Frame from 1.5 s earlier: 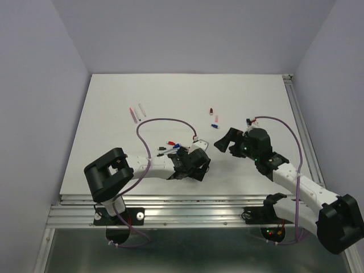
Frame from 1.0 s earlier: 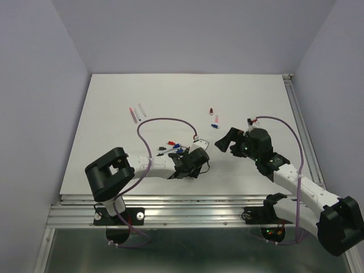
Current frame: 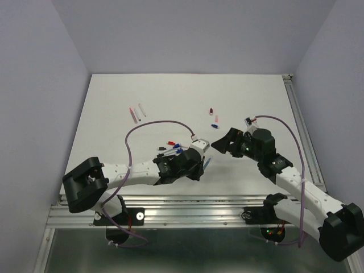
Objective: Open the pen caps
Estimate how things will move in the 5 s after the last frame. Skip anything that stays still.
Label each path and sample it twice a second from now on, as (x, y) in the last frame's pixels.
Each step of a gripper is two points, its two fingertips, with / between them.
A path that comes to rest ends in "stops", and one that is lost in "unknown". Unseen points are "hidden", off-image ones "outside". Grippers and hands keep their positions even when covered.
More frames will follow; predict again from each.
light blue pen body: (205, 167) (206, 164) (208, 161) (209, 159) (204, 162) (194, 160) (186, 169) (183, 180) (158, 143) (138, 132) (127, 126)
light blue cap: (210, 159) (211, 155) (211, 152) (212, 150) hidden hidden hidden hidden hidden (214, 131) (214, 132)
robot's left gripper: (202, 171)/(203, 172) (208, 166)/(209, 167) (207, 163)/(209, 163) (204, 159)/(214, 162) (212, 152)/(212, 152) (197, 151)/(198, 151) (192, 167)/(193, 167) (191, 178)/(193, 179) (159, 135)/(161, 134) (135, 129)/(137, 128) (124, 125)/(125, 124)
robot's right gripper: (211, 144)/(222, 147) (206, 146)/(212, 148) (208, 146)/(211, 147) (209, 146)/(210, 146) (207, 146)/(208, 146) (194, 140)/(195, 140) (191, 134)/(192, 134) (219, 98)/(221, 99) (215, 124)/(217, 124) (213, 130)/(216, 131) (212, 134)/(223, 135)

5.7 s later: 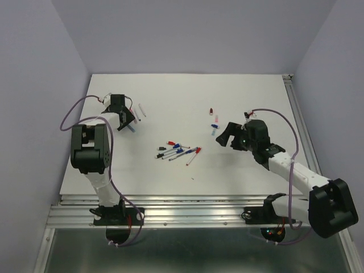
white marker with red end: (193, 157) (193, 157) (193, 157) (194, 157) (197, 158) (201, 160) (209, 157) (211, 158) (209, 161) (197, 178) (181, 162)
red cap: (198, 150) (198, 150) (198, 150) hidden hidden (205, 153) (213, 148) (215, 149) hidden (218, 123) (223, 123)
robot's left gripper: (123, 125)/(131, 120) (155, 128)/(172, 125) (182, 157)/(198, 160) (189, 157)/(200, 160) (196, 160)/(196, 160) (201, 160)/(201, 161) (209, 158)/(210, 158) (211, 158)/(212, 159) (215, 158)/(216, 159) (203, 187)/(204, 187) (186, 156)/(188, 156)
robot's right gripper: (215, 139)/(230, 142) (216, 141)/(230, 145) (220, 141)/(233, 146) (222, 140)/(236, 145) (222, 141)/(236, 146) (219, 143)/(231, 148) (211, 143)/(219, 149) (211, 145)/(212, 146) (211, 145)/(212, 146) (224, 113)/(225, 114) (225, 120)/(226, 121)

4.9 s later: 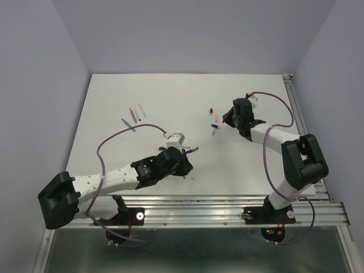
white marker with red end: (185, 167) (154, 134) (139, 125) (138, 118) (136, 118) (136, 117) (139, 120) hidden (140, 121) stops
red cap: (224, 121) (223, 133) (227, 134) (221, 133) hidden hidden (222, 134) (222, 134) hidden (222, 134) (222, 134)
robot's left gripper: (190, 166)/(192, 166) (156, 135)/(157, 134) (141, 127)/(143, 126) (139, 121)/(140, 120) (138, 121)/(139, 121) (137, 120)/(138, 120) (136, 123)/(142, 121) (141, 125)/(158, 120) (167, 148)/(183, 148) (187, 146)/(201, 150) (188, 148)/(199, 152)
robot's right gripper: (225, 116)/(227, 117) (219, 126)/(226, 130) (217, 124)/(229, 130) (209, 124)/(222, 129) (208, 130)/(225, 130) (209, 129)/(227, 129) (210, 120)/(228, 123) (215, 128)/(232, 132) (215, 135)/(230, 140) (216, 138)/(232, 143) (217, 138)/(233, 143)

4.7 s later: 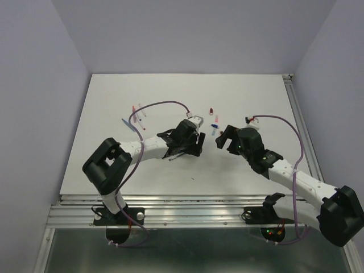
clear ballpoint pen with blue grip: (183, 154) (183, 154) (191, 163) (196, 168) (196, 163) (195, 153) (195, 156) (196, 168) (193, 163) (188, 164) (185, 185)
clear cap with blue clip: hidden hidden hidden hidden hidden hidden hidden (193, 155) (191, 150) (185, 143) (175, 120)
robot's left gripper: (189, 146)/(202, 151) (189, 149)/(199, 153) (195, 154)/(198, 155) (202, 161)/(205, 162) (198, 141)/(200, 141) (191, 138)/(194, 137) (188, 128)/(188, 128) (181, 117)/(185, 116) (180, 138)/(192, 135) (189, 139)/(190, 138) (177, 115)/(178, 114)
robot's right gripper: (217, 139)/(233, 143) (217, 138)/(233, 143) (218, 138)/(234, 143) (218, 139)/(235, 144) (208, 144)/(221, 147) (193, 154)/(200, 153) (188, 160)/(188, 160) (193, 176)/(193, 176) (187, 168)/(187, 168) (183, 164)/(183, 164) (180, 189)/(180, 189)

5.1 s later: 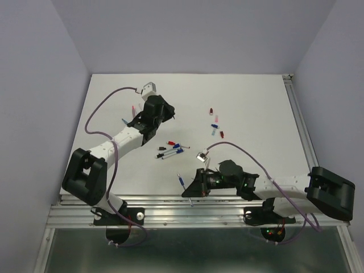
clear ballpoint pen with blue grip: (185, 189) (193, 174) (208, 165) (216, 165) (210, 159) (200, 151) (191, 145) (173, 135) hidden (148, 130) hidden
clear cap with blue clip: (173, 115) (180, 122) (199, 129) (208, 132) stops
robot's left gripper: (172, 108)/(173, 108) (180, 116)/(182, 115) (201, 122)/(204, 122) (203, 127)/(211, 125) (192, 131)/(205, 130) (194, 161)/(204, 164) (199, 159)/(199, 159) (176, 146)/(178, 146) (154, 141)/(155, 141) (148, 140)/(157, 137) (158, 137)/(172, 135)
robot's right gripper: (181, 193)/(181, 193) (189, 178)/(190, 178) (209, 167)/(210, 167) (214, 166)/(214, 166) (212, 167)/(212, 167) (195, 153)/(196, 154) (190, 152)/(190, 152) (196, 143)/(208, 148) (200, 149)/(214, 153) (199, 153)/(213, 157) (198, 153)/(213, 157)

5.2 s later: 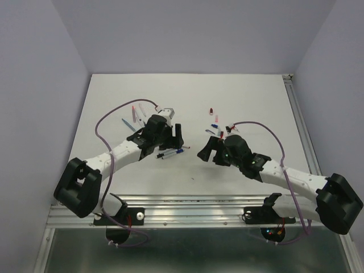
white marker with blue cap: (169, 149) (169, 149) (169, 149) (169, 149) (169, 150) (168, 149) (172, 147) hidden hidden (182, 146) (183, 148)
robot's left gripper: (168, 140)/(182, 142) (171, 143)/(184, 145) (173, 144)/(183, 146) (175, 144)/(181, 145) (175, 144)/(180, 145) (173, 143)/(178, 144) (172, 133)/(177, 132) (177, 137)/(181, 134) (177, 137)/(181, 133) (176, 140)/(184, 133) (180, 137)/(183, 136)
robot's right gripper: (198, 154)/(213, 157) (198, 153)/(213, 155) (199, 154)/(214, 156) (199, 154)/(214, 156) (200, 153)/(215, 156) (200, 154)/(215, 156) (192, 156)/(204, 156) (170, 156)/(181, 153) (172, 154)/(173, 154) (174, 156)/(175, 156) (175, 161)/(176, 161)

